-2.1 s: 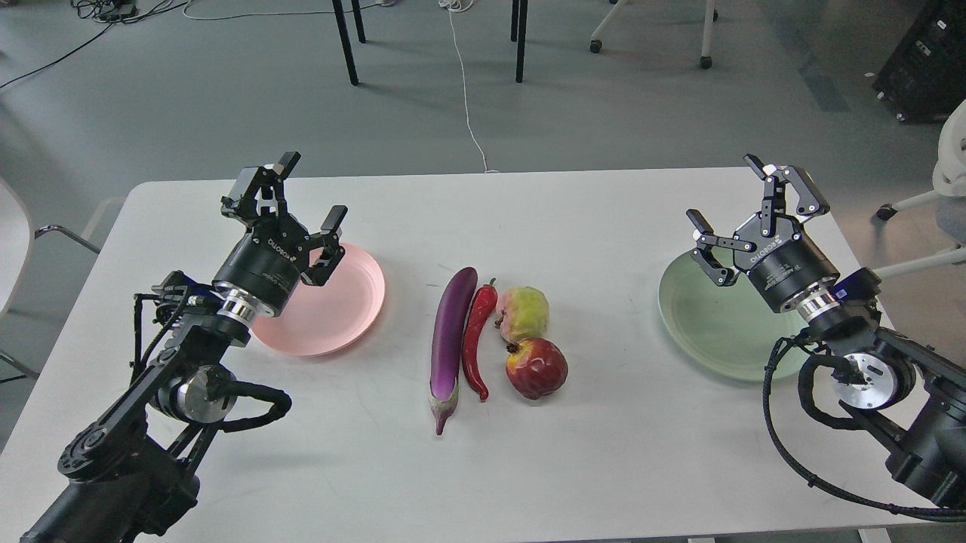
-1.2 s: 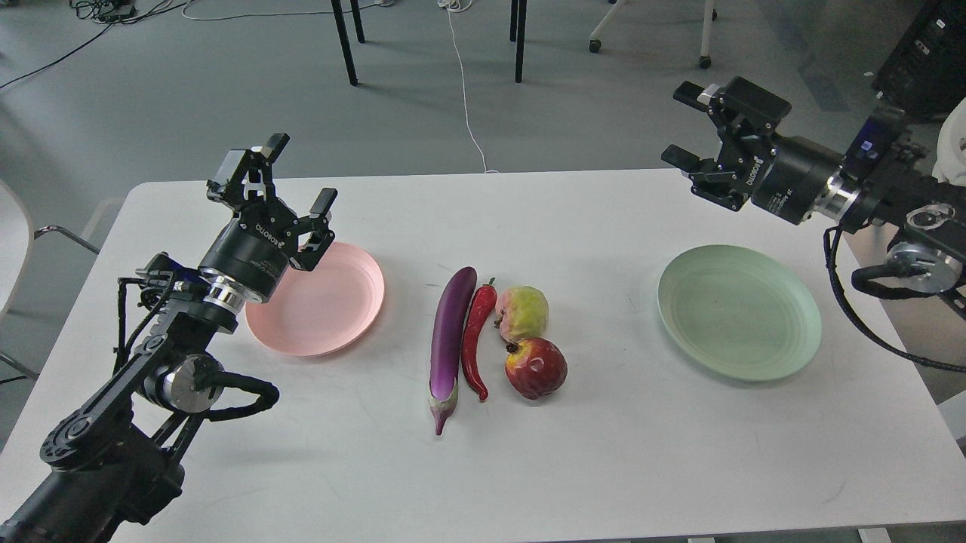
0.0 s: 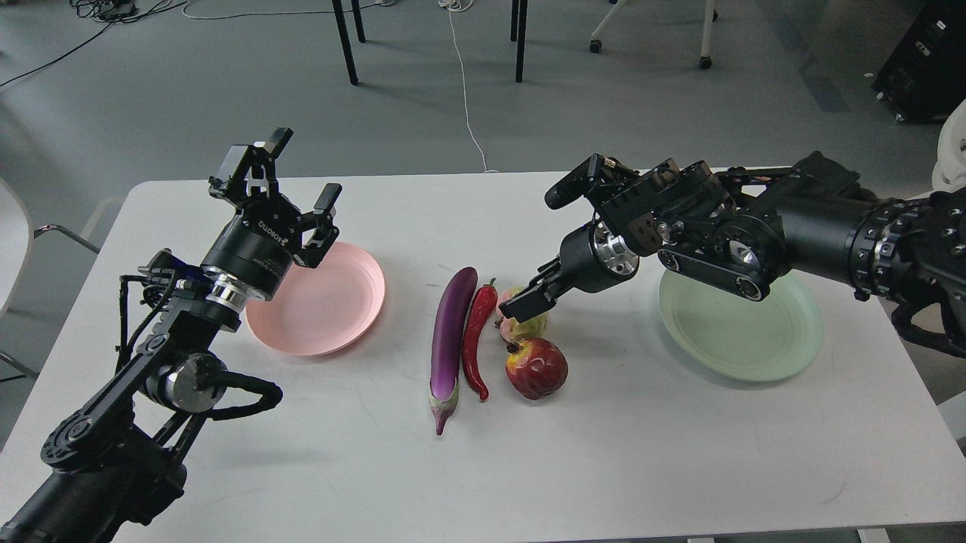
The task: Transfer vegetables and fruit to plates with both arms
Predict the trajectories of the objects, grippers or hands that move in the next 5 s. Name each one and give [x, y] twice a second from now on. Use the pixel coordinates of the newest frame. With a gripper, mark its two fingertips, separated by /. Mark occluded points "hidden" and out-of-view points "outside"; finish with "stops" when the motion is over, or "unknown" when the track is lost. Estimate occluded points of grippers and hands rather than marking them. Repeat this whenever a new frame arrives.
yellow-green and pink peach: [522, 314] [524, 313] [526, 311] [528, 309] [675, 239] [746, 269] [753, 282] [754, 286] hidden hidden hidden
robot's right gripper: [505, 312]/[541, 278] [497, 319]/[532, 285] [498, 323]/[530, 290] [512, 312]/[533, 290] [643, 224]/[667, 202] [730, 275]/[759, 251] [735, 278]/[776, 244] [632, 252]/[670, 220] [554, 336]/[584, 298] [536, 368]/[564, 328] [517, 382]/[542, 341]

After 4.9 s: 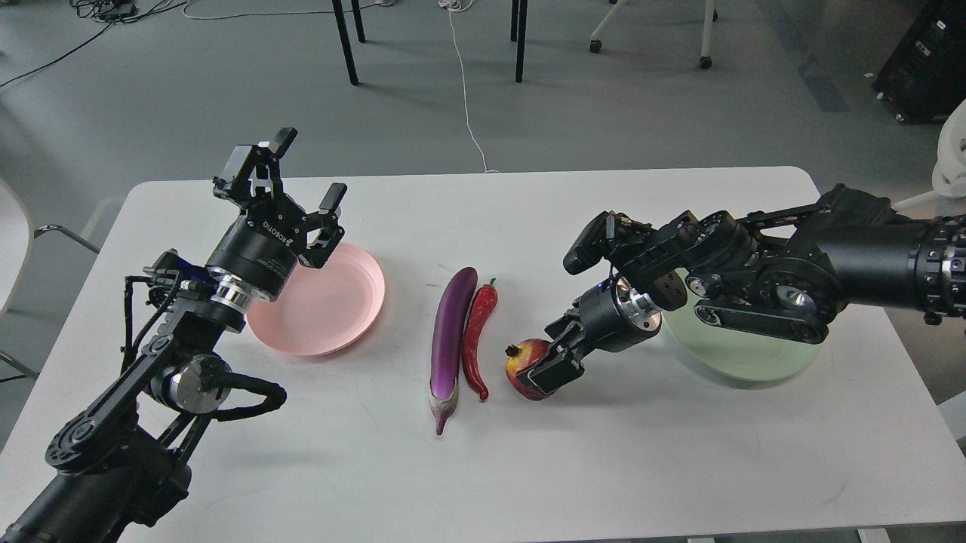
dark red pomegranate: [536, 368] [548, 335] [566, 290] [679, 275] [737, 316] [755, 336] [741, 332] [734, 328] [735, 331] [727, 325] [736, 331]
robot's left gripper: [296, 133]/[346, 184] [294, 132]/[344, 183] [290, 125]/[342, 177] [293, 129]/[344, 180] [298, 130]/[349, 181] [297, 130]/[348, 181] [340, 133]/[374, 186] [517, 276]/[479, 259] [513, 292]/[473, 256] [480, 310]/[439, 281] [470, 308]/[455, 300]
robot's right gripper: [522, 381]/[548, 340] [522, 375]/[536, 351] [543, 295]/[557, 273] [693, 266]/[711, 247] [722, 321]/[747, 292] [721, 332]/[754, 293] [683, 129]/[694, 174] [746, 124]/[712, 185] [775, 134]/[738, 195] [774, 144]/[736, 205] [773, 148]/[736, 209]

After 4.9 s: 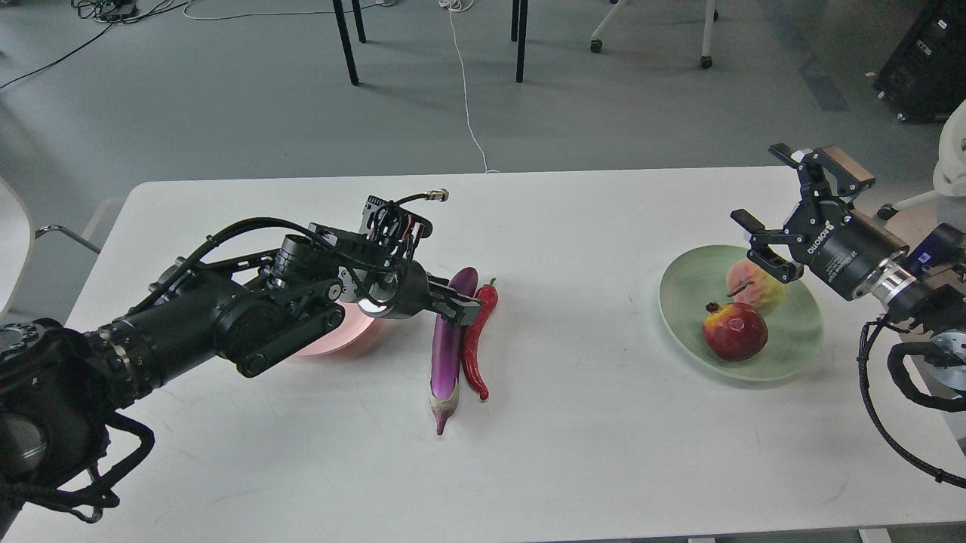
long purple eggplant: [448, 347] [448, 347] [385, 321] [321, 294] [295, 295] [282, 303] stops
robot's left gripper: [471, 309]/[454, 300] [463, 303]/[456, 300] [469, 238]/[462, 235] [351, 232]/[342, 227] [312, 259]/[297, 252] [327, 261]/[282, 241] [474, 242]/[429, 223] [518, 316]/[472, 296] [504, 332]/[460, 309] [500, 338]/[465, 319] [493, 333]/[489, 330]
robot's right gripper: [774, 148]/[737, 208] [772, 151]/[736, 211] [768, 152]/[733, 212] [764, 154]/[730, 214] [756, 157]/[723, 217] [758, 159]/[725, 218] [758, 164]/[726, 223] [758, 168]/[726, 227] stops

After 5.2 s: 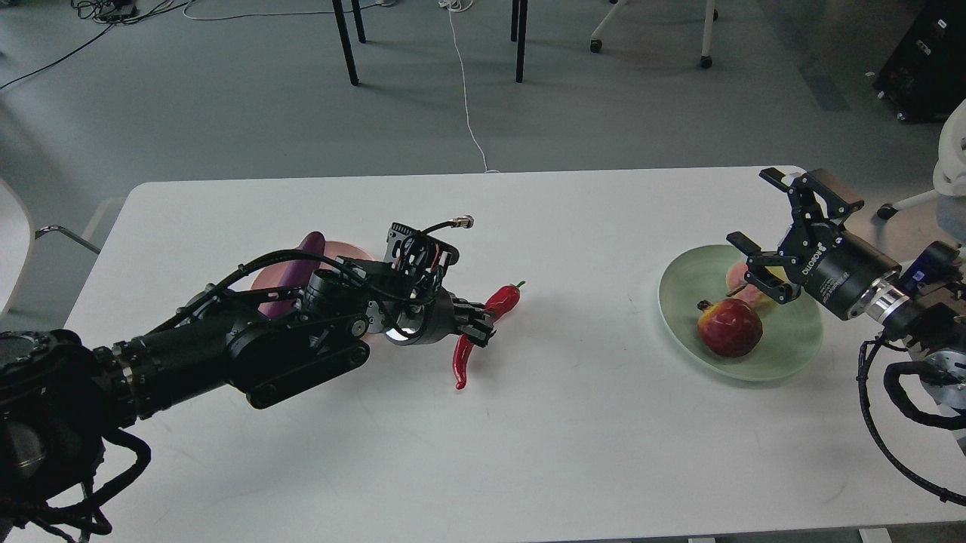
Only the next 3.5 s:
red chili pepper: [478, 330] [370, 267] [334, 281] [333, 291] stops
robot's left gripper: [488, 326]/[483, 323] [387, 258]/[382, 256] [353, 282]/[320, 266] [406, 233]/[356, 227] [404, 107]/[410, 165] [317, 100]/[355, 157] [300, 107]/[348, 161] [307, 105]/[356, 160]
robot's right gripper: [764, 172]/[732, 231] [763, 173]/[731, 232] [758, 176]/[727, 234] [773, 154]/[738, 213] [801, 109]/[760, 170] [816, 72]/[756, 132] [803, 81]/[744, 141] [795, 86]/[737, 145]

